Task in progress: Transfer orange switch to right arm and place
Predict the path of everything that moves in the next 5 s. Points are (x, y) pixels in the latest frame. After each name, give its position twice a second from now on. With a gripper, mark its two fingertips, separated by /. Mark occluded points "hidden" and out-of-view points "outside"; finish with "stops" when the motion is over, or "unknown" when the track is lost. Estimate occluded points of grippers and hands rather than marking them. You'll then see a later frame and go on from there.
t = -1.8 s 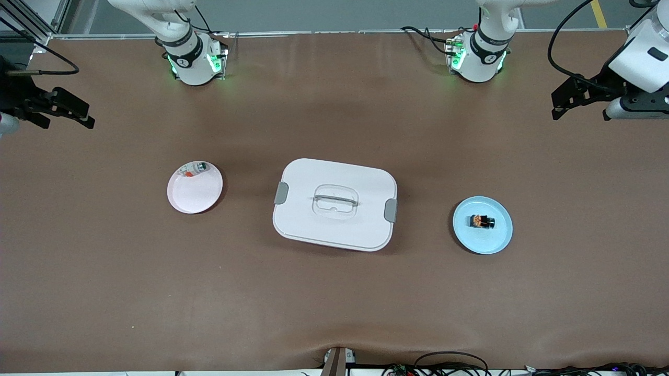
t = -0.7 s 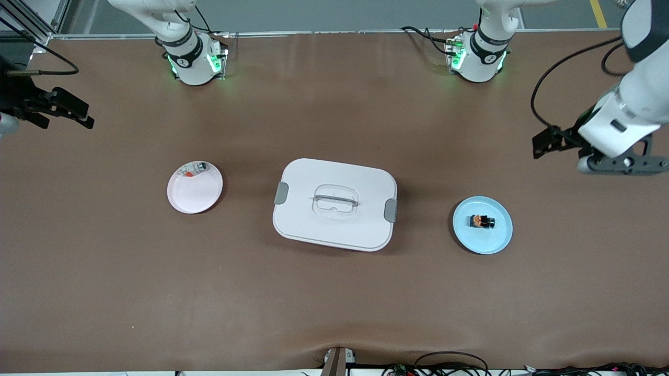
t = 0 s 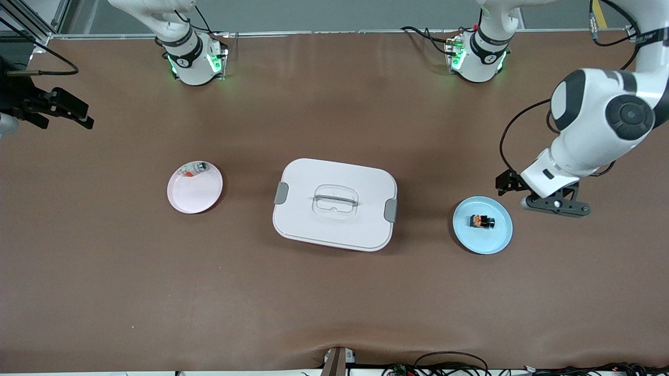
orange and black switch: (483, 221) (483, 221) (483, 221) (483, 221) (483, 221) (483, 221) (484, 223) (478, 218) (449, 207) (395, 185) (338, 161)
robot's left gripper: (501, 194)/(536, 199) (484, 211)/(515, 218) (476, 215)/(505, 222) (471, 215)/(499, 222) (472, 216)/(499, 222) (474, 218)/(497, 224) (476, 221)/(496, 226) (474, 217)/(497, 219) (444, 205)/(467, 202) (388, 187)/(409, 178) (327, 162)/(344, 146)
robot's right gripper: (49, 125)/(90, 125) (49, 125)/(90, 125) (49, 125)/(90, 125) (49, 125)/(90, 125) (49, 125)/(90, 125) (49, 125)/(90, 125) (47, 126)/(89, 126) (47, 126)/(89, 127) (47, 126)/(89, 126) (47, 126)/(88, 127) (33, 118)/(76, 119)

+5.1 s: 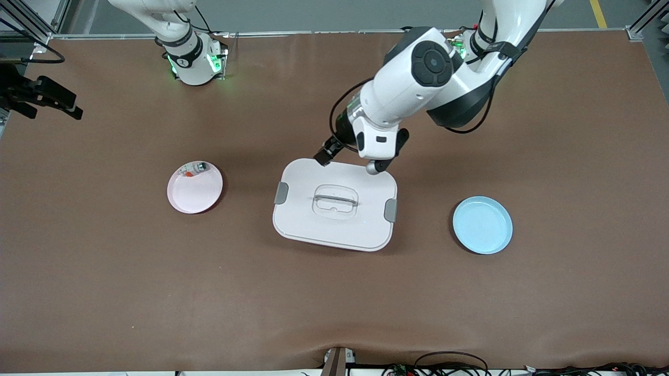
orange and black switch: (324, 156) (310, 153) (296, 150) (296, 151) (296, 153) stops
robot's left gripper: (317, 158)/(333, 141) (296, 158)/(308, 137) (289, 153)/(302, 133) (289, 156)/(301, 135) (288, 158)/(299, 137) (289, 160)/(299, 138) (289, 161)/(299, 139) (289, 161)/(299, 139) (289, 162)/(299, 140) stops
robot's right gripper: (37, 115)/(80, 115) (107, 126)/(137, 120) (183, 140)/(200, 132) (241, 138)/(259, 131) (265, 138)/(282, 133) (276, 147)/(294, 144) (281, 153)/(300, 150) (293, 154)/(307, 152) (299, 154)/(307, 153) stops

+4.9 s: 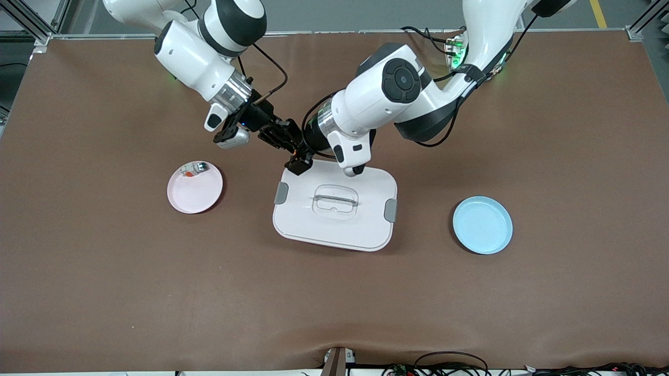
orange and black switch: (297, 157) (299, 158) (271, 160) (242, 162) (214, 165) (195, 169) (189, 175) (188, 182) (193, 187) (198, 188) (200, 188)
robot's left gripper: (288, 166)/(301, 137) (291, 171)/(304, 141) (323, 180)/(340, 152) (391, 189)/(418, 167) (471, 187)/(511, 177) (539, 191)/(582, 183) (549, 187)/(594, 180) (555, 184)/(601, 180) (561, 170)/(609, 167) (563, 153)/(614, 153) (564, 136)/(614, 135)
robot's right gripper: (301, 155)/(309, 154) (304, 156)/(311, 155) (296, 157)/(306, 152) (246, 161)/(256, 153) (209, 169)/(215, 159) (192, 174)/(195, 164) (182, 181)/(184, 172) (184, 190)/(186, 181) (189, 193)/(191, 185) (196, 192)/(198, 183) (195, 196)/(200, 179)

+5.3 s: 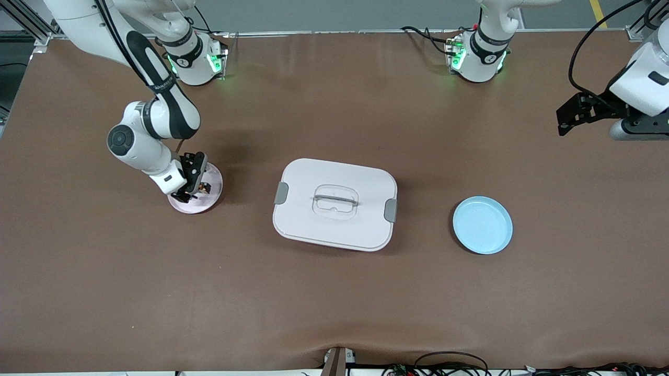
robot's right gripper: (194, 197)/(202, 172) (183, 183)/(197, 159) (142, 161)/(170, 142) (109, 150)/(145, 135) (52, 138)/(94, 131) (43, 130)/(87, 123) (46, 124)/(89, 118) (51, 120)/(93, 118) (58, 115)/(100, 115) stops

